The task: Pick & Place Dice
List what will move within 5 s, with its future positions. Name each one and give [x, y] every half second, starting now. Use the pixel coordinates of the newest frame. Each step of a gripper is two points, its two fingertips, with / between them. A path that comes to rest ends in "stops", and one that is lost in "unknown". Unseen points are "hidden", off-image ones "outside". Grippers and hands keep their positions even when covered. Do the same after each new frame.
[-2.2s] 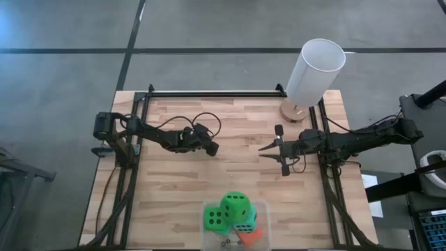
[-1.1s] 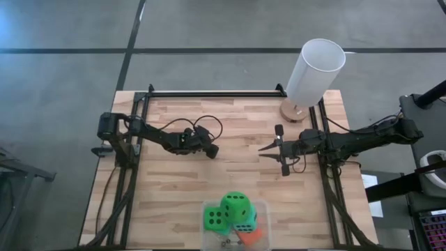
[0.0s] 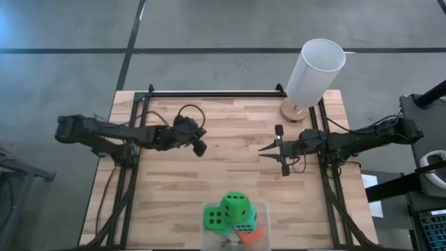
robot's left gripper: [205, 130]/[206, 131] [209, 162]/[209, 165] [212, 202]/[211, 204] [218, 234]/[217, 237] [219, 232]/[216, 238] [216, 234]/[213, 240] [218, 227]/[215, 233] [219, 228]/[216, 233] [220, 221]/[216, 229] [207, 188]/[204, 196] [195, 158]/[195, 165]

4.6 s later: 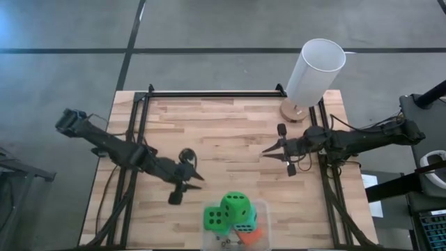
robot's left gripper: [204, 182]/[202, 190] [194, 151]/[194, 158] [194, 132]/[195, 138] [195, 130]/[196, 135] [193, 127]/[195, 132] [193, 123]/[194, 128] [191, 116]/[193, 121] [191, 117]/[194, 122] stops
robot's right gripper: [262, 155]/[262, 153] [267, 145]/[266, 143] [271, 124]/[271, 122] [258, 130]/[258, 128] [247, 139]/[247, 137] [247, 142]/[248, 140] [248, 137]/[248, 137] [241, 151]/[241, 151] [238, 153]/[238, 153] [235, 158]/[235, 156] [231, 164]/[229, 158]

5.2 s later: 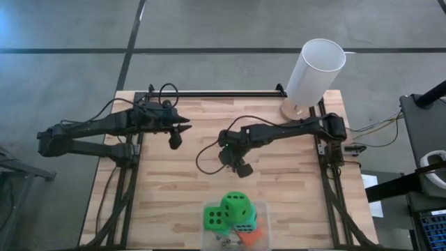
robot's right gripper: [228, 167]/[225, 162] [229, 176]/[227, 173] [229, 177]/[227, 174] [231, 177]/[228, 173] [235, 178]/[231, 175] [233, 177]/[230, 174] [233, 177]/[231, 174] [232, 176]/[231, 175] [226, 169]/[226, 167] [226, 144]/[226, 143] [240, 161]/[240, 159]

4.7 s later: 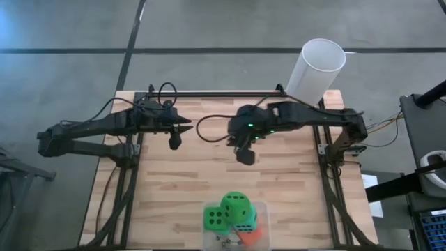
robot's left gripper: [191, 122]/[193, 127] [191, 122]/[192, 127] [192, 129]/[191, 135] [191, 128]/[190, 134] [191, 128]/[190, 134] [191, 128]/[190, 134] [191, 128]/[190, 134] [191, 128]/[190, 134] [182, 126]/[181, 131] [158, 124]/[158, 124] [150, 123]/[150, 123]
robot's right gripper: [229, 144]/[229, 142] [251, 182]/[250, 180] [265, 203]/[265, 201] [265, 208]/[265, 205] [263, 210]/[262, 206] [260, 209]/[259, 203] [262, 208]/[261, 202] [260, 206]/[259, 201] [261, 183]/[261, 182] [270, 154]/[270, 154] [277, 150]/[277, 150]

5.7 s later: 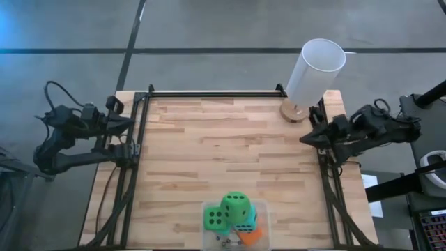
robot's left gripper: [137, 121]/[137, 121] [125, 120]/[125, 120] [122, 121]/[122, 121] [131, 122]/[131, 122] [159, 128]/[159, 128] [172, 134]/[172, 134] [176, 138]/[176, 138] stops
robot's right gripper: [297, 141]/[297, 141] [310, 136]/[310, 136] [323, 132]/[323, 132] [316, 136]/[316, 136] [300, 145]/[300, 145] [291, 151]/[291, 151] [286, 155]/[286, 155] [283, 152]/[283, 152] stops

